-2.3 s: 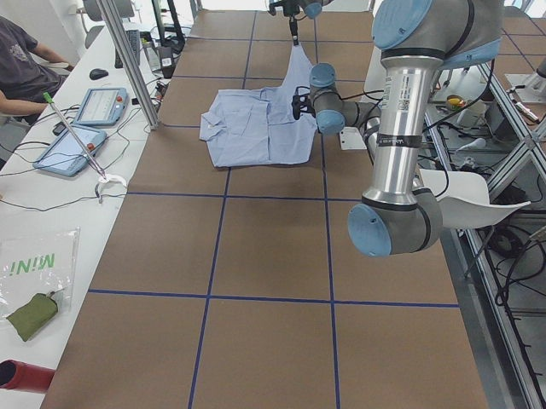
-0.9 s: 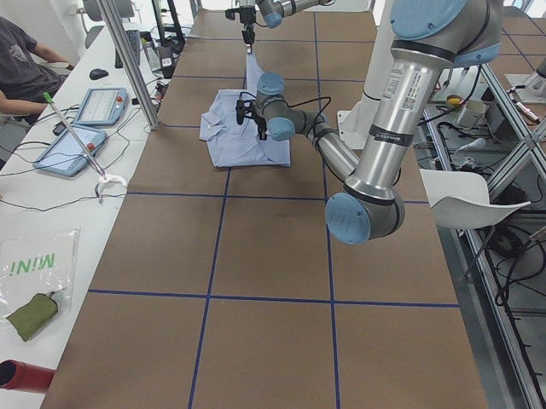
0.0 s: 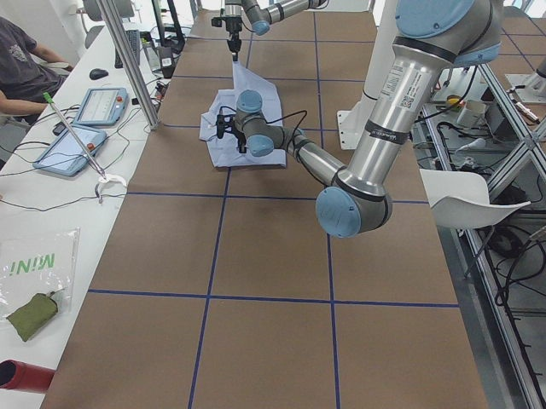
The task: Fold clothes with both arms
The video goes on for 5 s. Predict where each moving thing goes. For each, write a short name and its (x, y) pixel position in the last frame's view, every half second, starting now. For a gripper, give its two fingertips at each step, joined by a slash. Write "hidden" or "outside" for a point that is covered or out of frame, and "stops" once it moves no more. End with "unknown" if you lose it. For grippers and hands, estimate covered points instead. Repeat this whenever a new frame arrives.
light blue shirt: (245, 122) (245, 123) (245, 124) (245, 127) (246, 128) (246, 128) (246, 128) (246, 128) (246, 127) (256, 121) (266, 115)
robot's left gripper: (240, 149)/(240, 148) (237, 155)/(237, 154) (236, 154)/(236, 153) (235, 155)/(235, 150) (232, 158)/(232, 139) (231, 156)/(231, 136) (232, 153)/(231, 133) stops
robot's right gripper: (236, 62)/(236, 62) (234, 66)/(234, 66) (232, 67)/(232, 67) (232, 69)/(233, 68) (232, 67)/(238, 65) (252, 78)/(256, 76) (263, 87)/(267, 83) (266, 90)/(269, 85) (267, 91)/(269, 88) (269, 88)/(269, 88) (286, 80)/(286, 80)

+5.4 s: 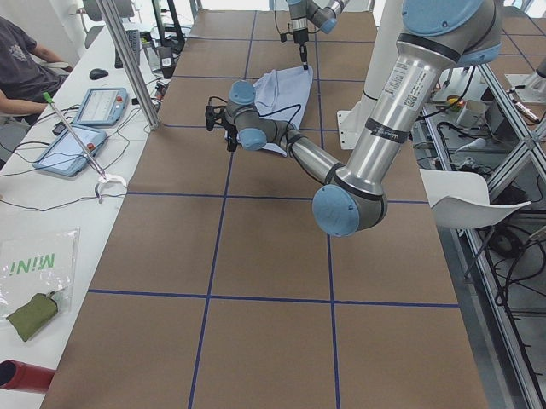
light blue shirt: (273, 111) (282, 108) (292, 106) (292, 106) (292, 106) (292, 106) (292, 106) (292, 106) (292, 106) (287, 107) (277, 111)
robot's left gripper: (229, 149)/(229, 129) (230, 149)/(229, 129) (232, 146)/(232, 126) (260, 141)/(257, 122) (287, 143)/(281, 126) (291, 149)/(285, 134) (291, 151)/(286, 138) (290, 151)/(286, 142) (289, 146)/(288, 144) (278, 142)/(278, 142) (238, 139)/(238, 139)
robot's right gripper: (306, 70)/(306, 70) (332, 67)/(332, 67) (335, 69)/(333, 68) (308, 55)/(306, 56) (295, 45)/(294, 47) (294, 46)/(293, 48) (294, 47)/(293, 49) (293, 47)/(293, 49) (293, 47)/(292, 49) (292, 46)/(291, 48) (289, 43)/(288, 45)

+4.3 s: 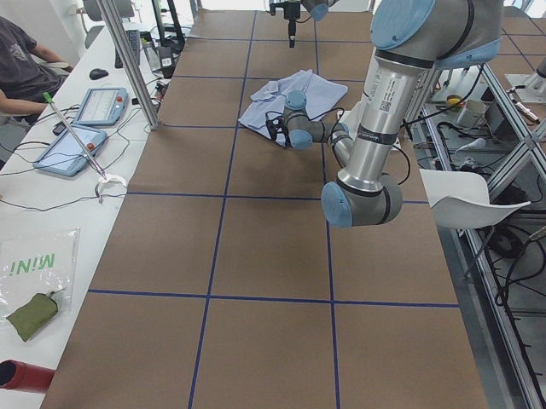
light blue shirt: (292, 106) (282, 109) (272, 112) (263, 115) (260, 116) (256, 117) (254, 119) stops
robot's left gripper: (287, 144)/(287, 144) (257, 140)/(257, 140) (222, 137)/(222, 137) (208, 129)/(208, 129) (199, 126)/(199, 126) (198, 126)/(197, 119) (203, 135)/(201, 116) (213, 150)/(212, 130) (231, 156)/(231, 135) (245, 150)/(245, 129) (249, 149)/(249, 128)
robot's right gripper: (293, 47)/(292, 49) (290, 44)/(290, 46) (287, 43)/(287, 45) (287, 43)/(287, 45) (285, 43)/(286, 45) (282, 44)/(282, 46) (271, 53)/(273, 53) (265, 70)/(267, 67) (260, 90)/(260, 82) (252, 107)/(252, 96) (254, 116)/(253, 103)

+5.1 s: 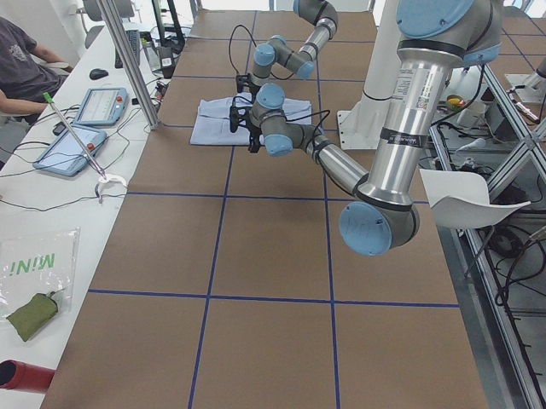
robot's left gripper: (250, 149)/(250, 128) (254, 151)/(254, 130) (256, 152)/(256, 131) (256, 152)/(256, 132) (258, 150)/(258, 130) (261, 148)/(260, 127) (262, 145)/(261, 125) (263, 140)/(262, 120) (263, 136)/(262, 116) (268, 135)/(267, 115) (291, 134)/(287, 115)
robot's right gripper: (255, 117)/(253, 104) (256, 119)/(254, 105) (258, 120)/(255, 106) (259, 121)/(256, 107) (259, 120)/(256, 105) (258, 116)/(255, 102) (258, 108)/(254, 94) (258, 96)/(254, 82) (257, 88)/(252, 74) (257, 83)/(252, 71) (269, 74)/(264, 64)

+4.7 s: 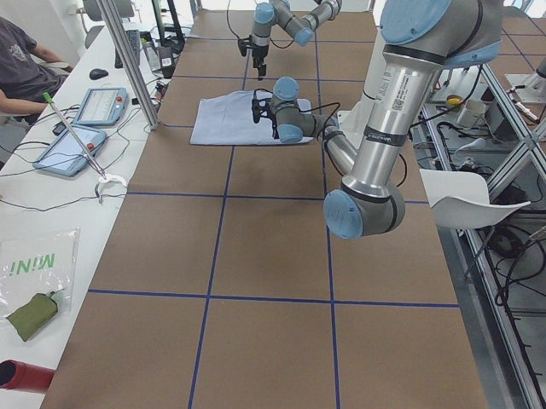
robot's left gripper: (274, 136)/(273, 116) (300, 134)/(295, 116) (312, 138)/(307, 123) (310, 142)/(306, 129) (308, 141)/(306, 133) (307, 137)/(306, 136) (306, 135)/(306, 135) stops
robot's right gripper: (261, 80)/(256, 68) (273, 71)/(268, 62) (277, 70)/(273, 62) (277, 71)/(273, 62) (277, 71)/(273, 62) (277, 71)/(274, 62) (282, 76)/(281, 68) (293, 92)/(297, 83) (299, 98)/(305, 89) (303, 103)/(309, 93) (305, 106)/(311, 95)

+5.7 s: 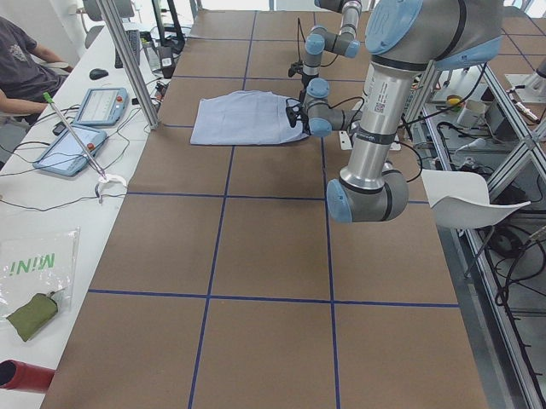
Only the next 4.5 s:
light blue shirt: (252, 119) (252, 119) (252, 119) (252, 119) (252, 119) (252, 119) (252, 118) (252, 117) (257, 117) (270, 119)
robot's left gripper: (304, 132)/(304, 132) (304, 132)/(304, 131) (304, 132)/(304, 131) (304, 132)/(304, 132) (304, 132)/(304, 132) (304, 132)/(304, 132) (304, 130)/(304, 130) (307, 122)/(307, 122) (311, 116)/(311, 115) (320, 111)/(320, 111)
robot's right gripper: (303, 107)/(310, 97) (302, 108)/(310, 98) (303, 109)/(310, 99) (304, 109)/(308, 103) (304, 108)/(307, 104) (304, 106)/(304, 106) (304, 106)/(304, 106) (304, 102)/(305, 101) (308, 91)/(309, 91) (317, 84)/(317, 84)

